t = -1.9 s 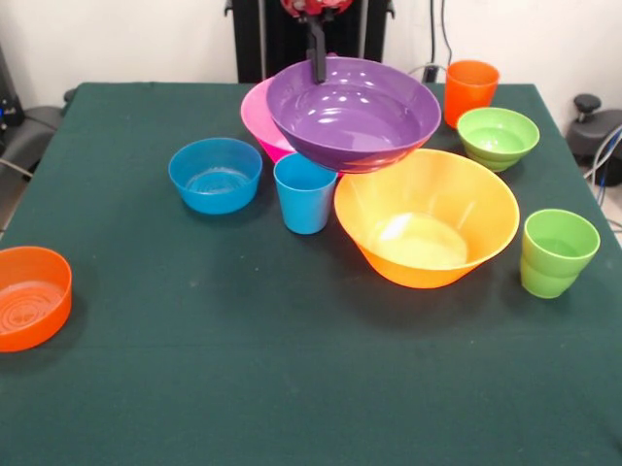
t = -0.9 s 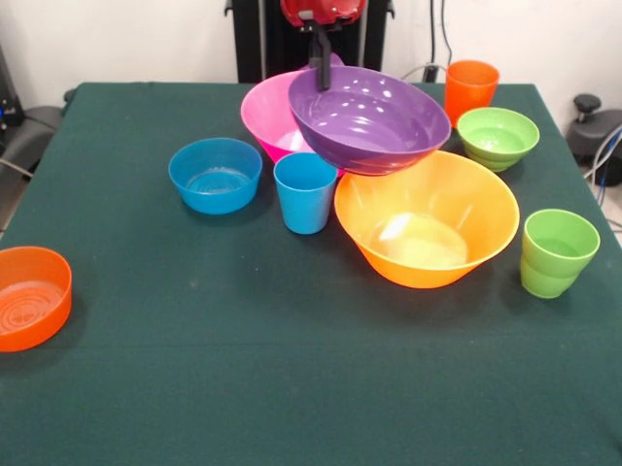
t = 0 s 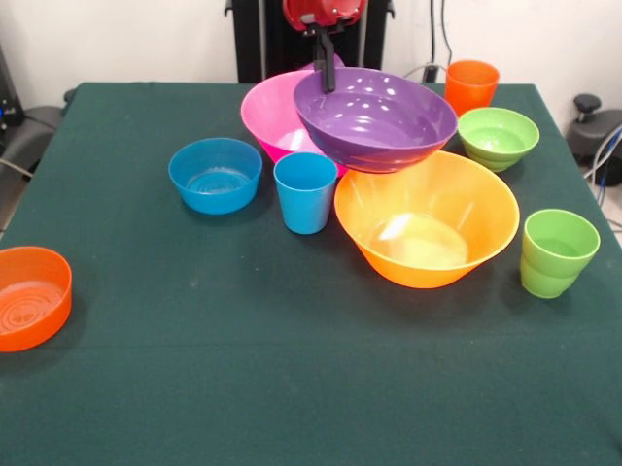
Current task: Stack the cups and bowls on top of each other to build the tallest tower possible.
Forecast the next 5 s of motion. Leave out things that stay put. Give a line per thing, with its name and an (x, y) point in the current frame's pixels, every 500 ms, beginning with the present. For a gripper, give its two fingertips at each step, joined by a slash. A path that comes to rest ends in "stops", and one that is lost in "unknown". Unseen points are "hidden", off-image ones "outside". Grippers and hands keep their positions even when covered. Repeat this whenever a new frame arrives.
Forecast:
large purple bowl: (375, 119) (383, 118) (377, 121) (369, 121) (364, 119) (359, 117) (348, 119) (348, 120) (356, 119) stops
gripper: (324, 88)/(324, 88) (331, 88)/(331, 88) (324, 92)/(324, 92) (312, 95)/(312, 95) (313, 93)/(313, 93) (310, 91)/(310, 91) (295, 92)/(295, 92) (297, 94)/(297, 94) (308, 95)/(308, 95) stops

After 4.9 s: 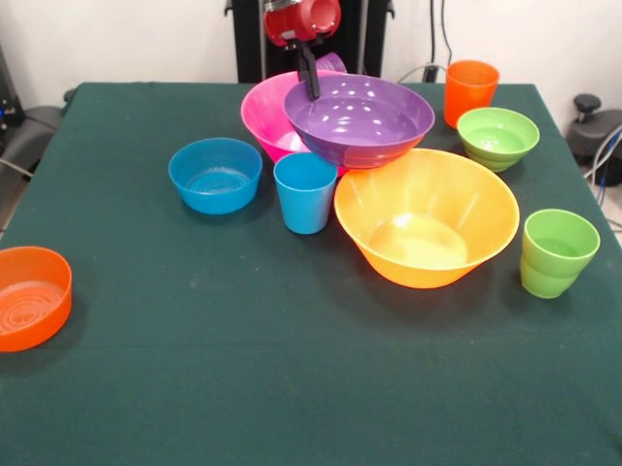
large purple bowl: (360, 120) (361, 123) (359, 124) (347, 120) (340, 119) (338, 119) (336, 120) (334, 122) (339, 123) stops
gripper: (309, 96)/(309, 96) (309, 100)/(309, 100) (309, 101)/(309, 101) (301, 96)/(301, 96) (296, 94)/(296, 94) (294, 95)/(294, 95) (291, 96)/(291, 96) (287, 98)/(287, 98) (298, 99)/(298, 99) (303, 99)/(303, 99) (318, 98)/(299, 99)

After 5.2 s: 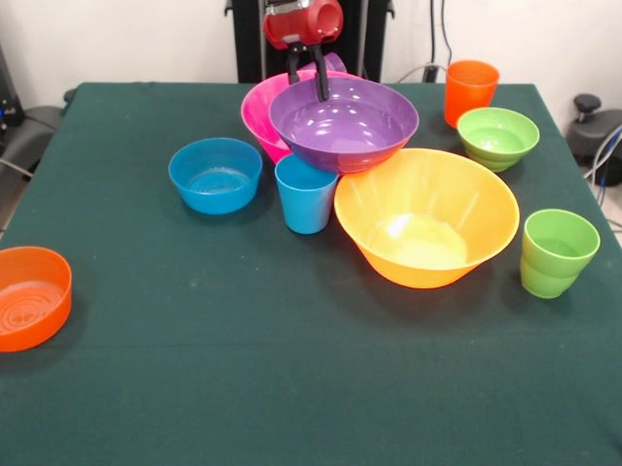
large purple bowl: (344, 124) (344, 124) (339, 121) (339, 121) (348, 125) (370, 133) (371, 139) stops
gripper: (318, 97)/(299, 98) (311, 95)/(292, 96) (302, 87)/(284, 86) (301, 84)/(283, 84) (317, 87)/(299, 89) (328, 77)/(314, 82) (321, 67)/(308, 72) (325, 61)/(312, 63) (312, 50)/(294, 51) (296, 43)/(276, 44) (255, 56)/(232, 56)

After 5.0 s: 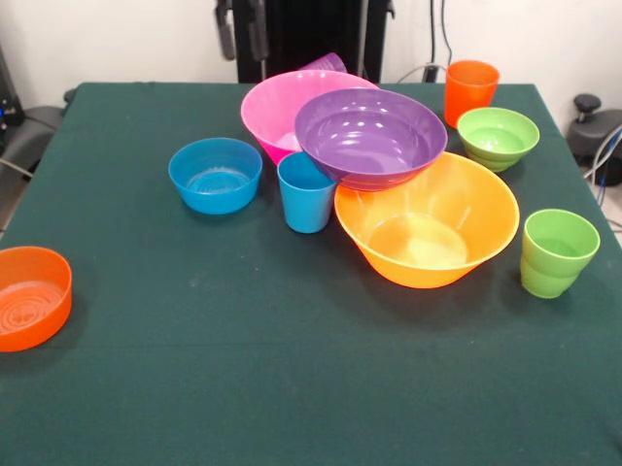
gripper: (255, 56)/(232, 56) (197, 102)/(175, 100) (156, 121)/(139, 116) (141, 123)/(124, 118) (115, 119)/(99, 115) (109, 120)/(93, 116) (159, 139)/(150, 132) (185, 157)/(179, 148) (178, 165)/(175, 156) (168, 164)/(171, 153) (185, 175)/(192, 162)

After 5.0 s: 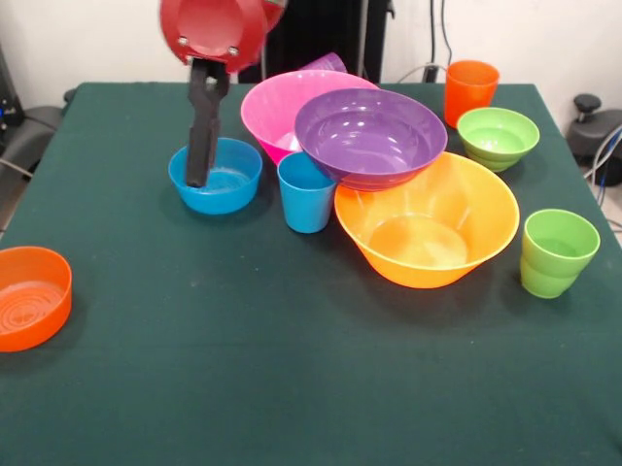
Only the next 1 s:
gripper: (190, 176)/(198, 162) (306, 215)/(304, 195) (405, 221)/(395, 193)

